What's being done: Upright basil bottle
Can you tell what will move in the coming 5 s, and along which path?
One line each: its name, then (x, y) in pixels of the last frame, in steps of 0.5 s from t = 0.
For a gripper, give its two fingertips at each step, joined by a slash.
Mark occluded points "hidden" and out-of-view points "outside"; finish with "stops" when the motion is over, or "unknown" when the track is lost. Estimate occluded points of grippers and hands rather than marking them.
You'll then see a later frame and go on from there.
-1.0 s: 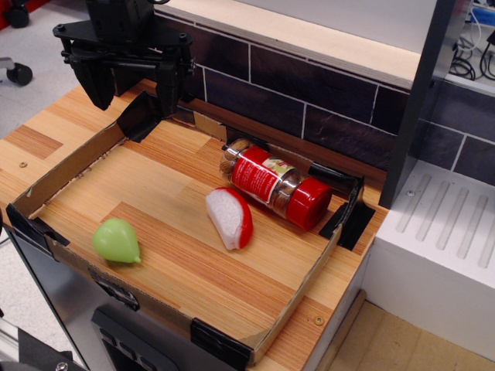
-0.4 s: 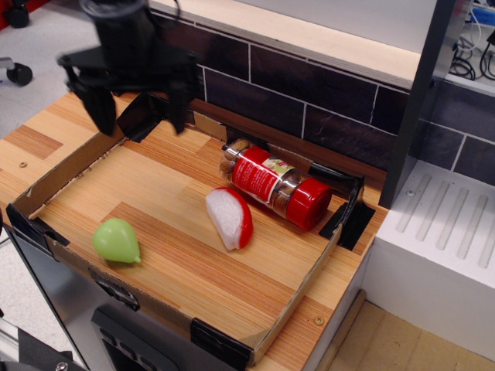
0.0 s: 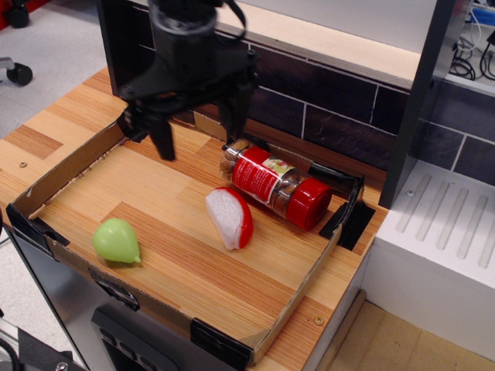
basil bottle with red cap: (275, 183) (275, 183) (275, 183) (275, 183) (275, 183) (273, 184) (271, 187) (250, 157) (218, 129) (198, 125) (195, 125)
black robot gripper: (168, 159)/(233, 140) (243, 188)/(289, 151) (283, 210)/(326, 174) (302, 215)/(340, 176) (306, 233)/(342, 193) (304, 245)/(341, 205) (302, 248)/(336, 210) (269, 188)/(306, 156) (227, 142)/(267, 116) (198, 133)/(243, 106) (186, 126)/(234, 97)

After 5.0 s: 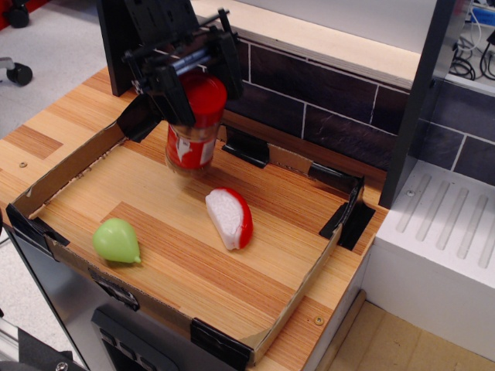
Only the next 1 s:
basil bottle with red cap: (195, 125) (195, 137) (196, 145)
black robot gripper: (186, 126)/(234, 97) (170, 107)/(218, 77) (147, 73)/(203, 43)

